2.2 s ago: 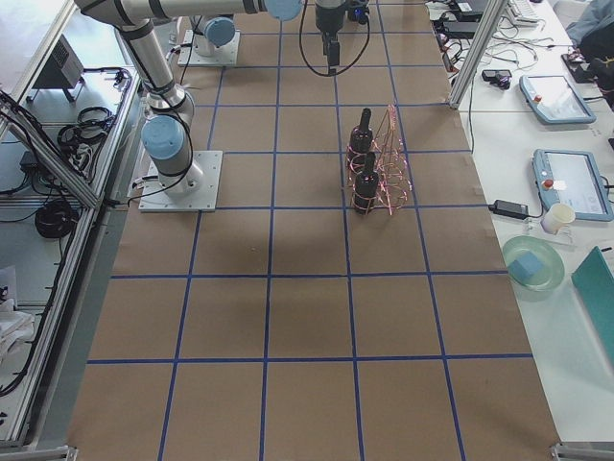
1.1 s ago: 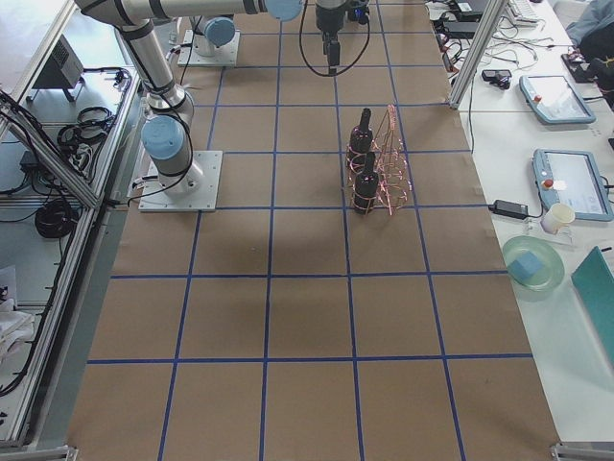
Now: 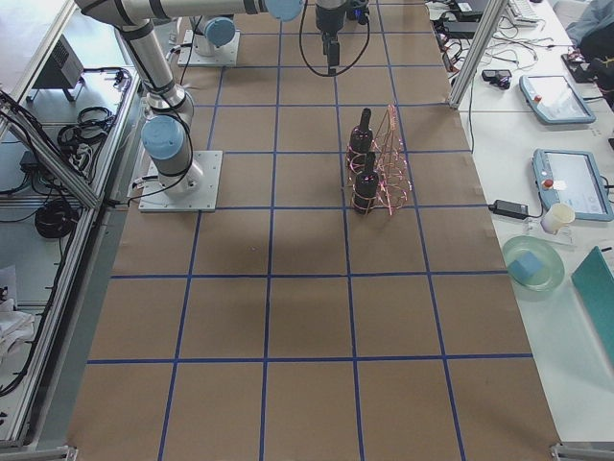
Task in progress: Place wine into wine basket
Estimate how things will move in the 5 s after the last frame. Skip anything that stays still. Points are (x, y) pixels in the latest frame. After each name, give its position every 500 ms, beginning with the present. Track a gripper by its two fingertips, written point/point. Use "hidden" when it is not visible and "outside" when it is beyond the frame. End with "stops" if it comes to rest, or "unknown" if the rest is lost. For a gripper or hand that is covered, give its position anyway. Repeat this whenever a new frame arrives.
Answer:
dark wine bottle: hidden hidden hidden (342, 30) (328, 42) (321, 51) (318, 54) (316, 56) (316, 57) stops
robot's left gripper: outside outside outside (344, 3)/(345, 7) (330, 16)/(331, 20) (320, 27)/(321, 31) (317, 31)/(318, 35) (317, 32)/(318, 37) (317, 33)/(318, 38) (321, 17)/(325, 29) outside

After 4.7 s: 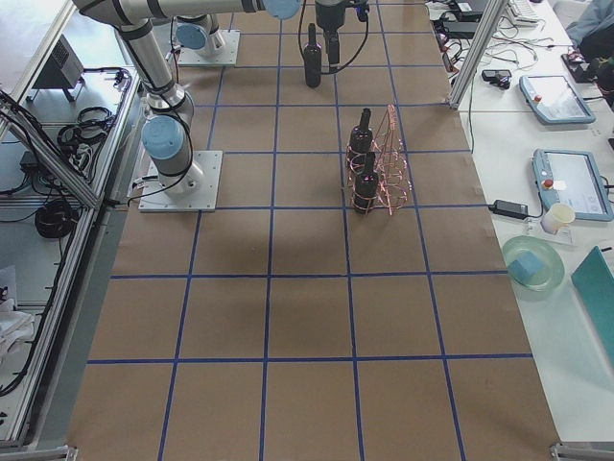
robot's left gripper: (330, 0)/(335, 12) outside outside outside outside outside outside stops
robot's right gripper: (330, 55)/(333, 74) (325, 40)/(327, 59) (317, 17)/(315, 34) (308, 11)/(304, 26) (309, 20)/(306, 34) (308, 29)/(307, 43) (312, 30)/(311, 42) (313, 31)/(312, 43) (313, 35)/(312, 42) (313, 36)/(313, 41) (318, 29)/(318, 34)

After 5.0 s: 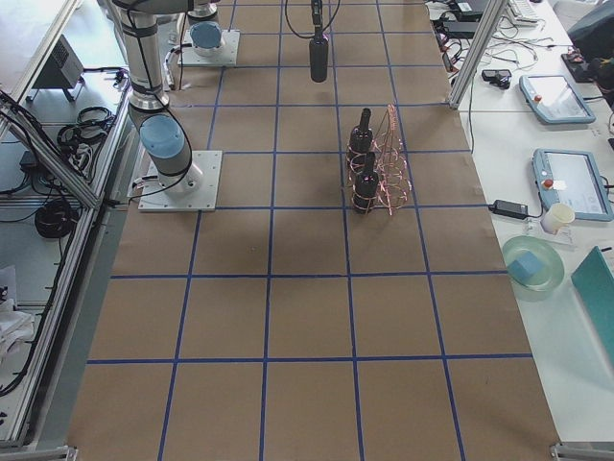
dark wine bottle: (319, 54) (317, 70) (323, 89) (341, 111) (356, 125) (370, 133) (373, 137) (372, 139) (371, 141) (371, 145) (371, 149)
robot's right gripper: (318, 29)/(318, 34) (318, 36)/(319, 42) (319, 56)/(322, 63) (336, 80)/(339, 87) (365, 94)/(369, 102) (376, 102)/(380, 110) (376, 107)/(380, 115) (375, 111)/(379, 119) (374, 113)/(377, 121) (375, 116)/(378, 124) (375, 121)/(379, 129)

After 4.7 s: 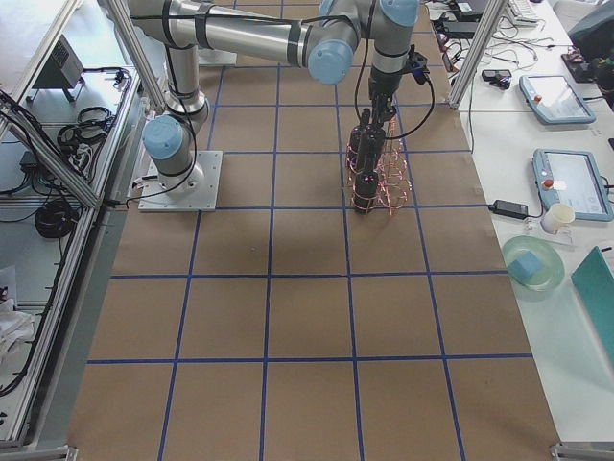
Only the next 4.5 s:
dark wine bottle: (371, 147) (370, 151) (369, 156) (367, 160) stops
robot's right gripper: (375, 119)/(379, 127) (374, 125)/(378, 133) (372, 130)/(375, 138) (369, 135)/(372, 143) (370, 139)/(373, 147) (370, 134)/(375, 150) (368, 102)/(375, 124) (347, 58)/(350, 78) (335, 51)/(339, 71) (331, 52)/(336, 71)

